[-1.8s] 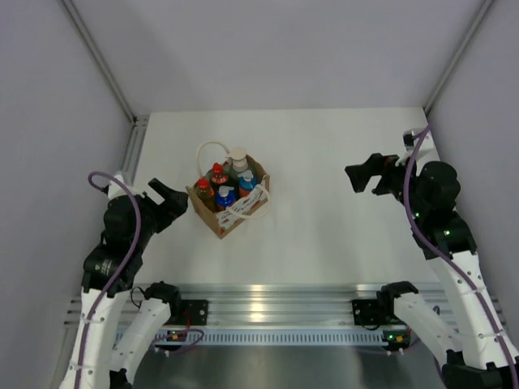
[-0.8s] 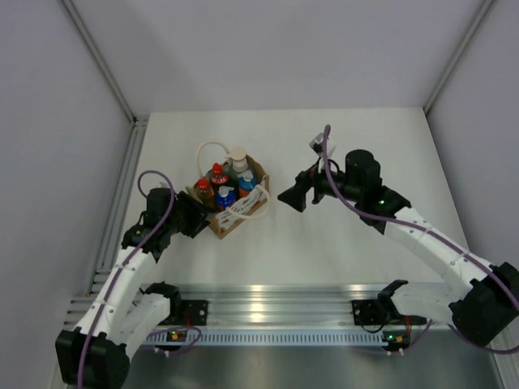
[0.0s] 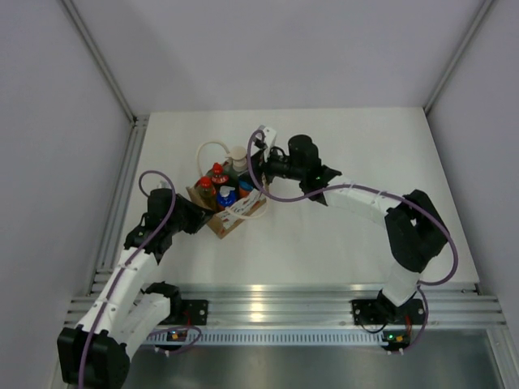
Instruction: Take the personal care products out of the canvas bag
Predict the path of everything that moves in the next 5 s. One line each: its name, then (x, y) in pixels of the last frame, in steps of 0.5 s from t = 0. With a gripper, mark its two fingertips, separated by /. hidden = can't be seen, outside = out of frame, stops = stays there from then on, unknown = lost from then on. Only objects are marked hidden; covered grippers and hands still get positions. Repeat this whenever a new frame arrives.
light blue pump bottle: (247, 190) (247, 189) (246, 189) (246, 188) (247, 183) (250, 169) (271, 148) (295, 150) (308, 162) stops
right gripper: (241, 179)/(247, 166) (241, 178)/(246, 168) (241, 177)/(244, 169) (242, 175)/(243, 169) (241, 169)/(243, 163) (241, 151)/(243, 145) (263, 127)/(268, 120) (288, 129)/(294, 122) (303, 143)/(310, 137) (302, 143)/(313, 137) (287, 148)/(301, 139)

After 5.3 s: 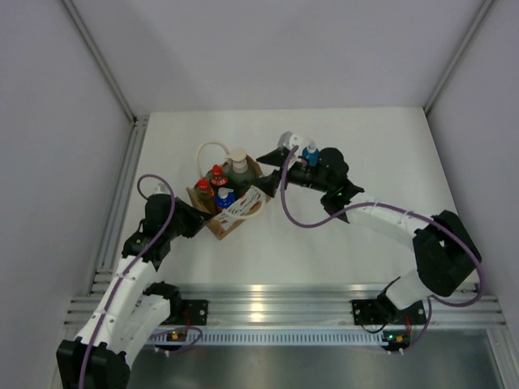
orange and dark blue pump bottle: (227, 203) (227, 203) (227, 203) (227, 203) (227, 203) (229, 199) (233, 189) (247, 176) (273, 166) (297, 174) (302, 182)
right gripper: (252, 183)/(257, 160) (225, 198)/(225, 180) (221, 196)/(221, 185) (220, 195)/(221, 188) (220, 193)/(221, 188) (221, 187)/(222, 181) (224, 174)/(226, 167) (239, 158)/(242, 151) (266, 147)/(271, 139) (294, 155)/(300, 150) (302, 166)/(309, 161)

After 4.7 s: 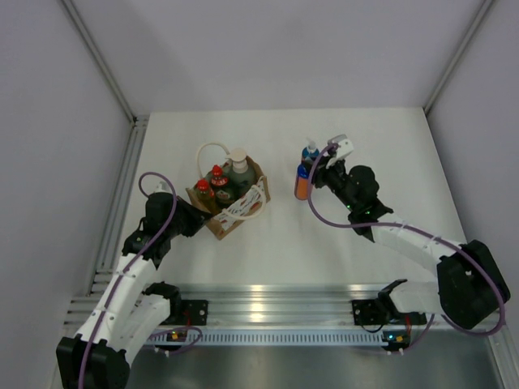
left gripper: (209, 212)/(212, 216) (209, 212)/(212, 216) (209, 212)/(212, 216) (207, 211)/(211, 215) (200, 204)/(210, 213) (189, 193)/(208, 209) (186, 190)/(208, 209) stops
right gripper: (302, 163)/(309, 159) (301, 168)/(308, 163) (296, 167)/(312, 158) (283, 160)/(301, 146) (255, 166)/(268, 147) (238, 170)/(248, 150) (234, 169)/(243, 148) (230, 167)/(239, 147) (226, 166)/(233, 148) stops

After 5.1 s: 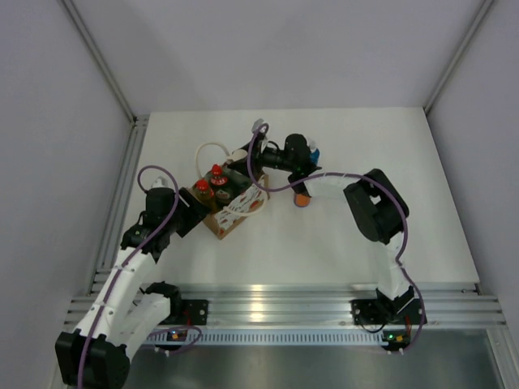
grey-green bottle with cream pump: (240, 174) (243, 169) (249, 157) (275, 135) (353, 123) (375, 159) (368, 164) (364, 168) stops
right gripper: (227, 166)/(233, 152) (229, 159)/(234, 146) (234, 145)/(240, 132) (261, 118)/(270, 106) (341, 94)/(357, 87) (369, 134)/(386, 126) (363, 141)/(378, 133) (359, 146)/(377, 138) (325, 140)/(347, 127) (275, 149)/(294, 127) (226, 193)/(225, 169)

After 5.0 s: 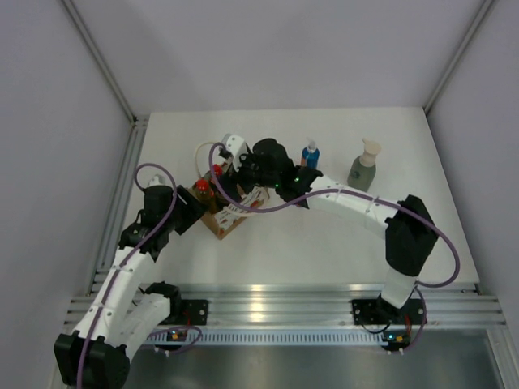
green bottle with red cap: (222, 187) (222, 187) (222, 187) (222, 187) (222, 187) (222, 187) (224, 186) (227, 181) (237, 166) (272, 154) (329, 152)
right gripper: (222, 197)/(219, 173) (220, 184)/(217, 164) (218, 181)/(219, 158) (207, 175)/(211, 159) (207, 175)/(210, 164) (208, 175)/(211, 165) (211, 174)/(214, 164) (214, 168)/(218, 158) (223, 149)/(228, 139) (259, 133)/(268, 123) (322, 126)/(335, 118)

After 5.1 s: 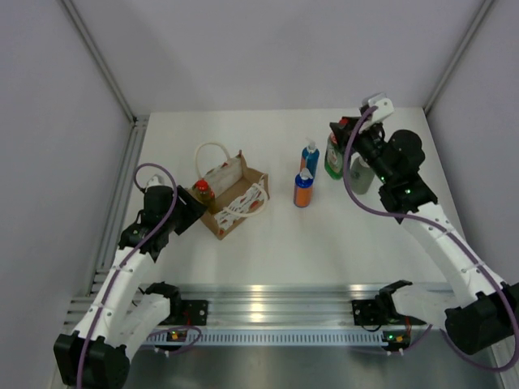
green bottle with red cap: (337, 152) (347, 187) (344, 190) stops
left gripper: (182, 186)/(207, 208) (182, 186)/(207, 208) (182, 186)/(207, 208) (182, 186)/(207, 208) (181, 186)/(206, 208) (174, 188)/(201, 207) (160, 192)/(190, 207) (161, 187)/(190, 205) (160, 184)/(187, 203) stops
right gripper: (331, 125)/(345, 118) (347, 159)/(360, 154) (344, 164)/(357, 159) (338, 160)/(361, 151) (307, 161)/(327, 145) (226, 187)/(237, 164) (204, 189)/(210, 166) (197, 198)/(201, 178) (194, 194)/(198, 180) stops

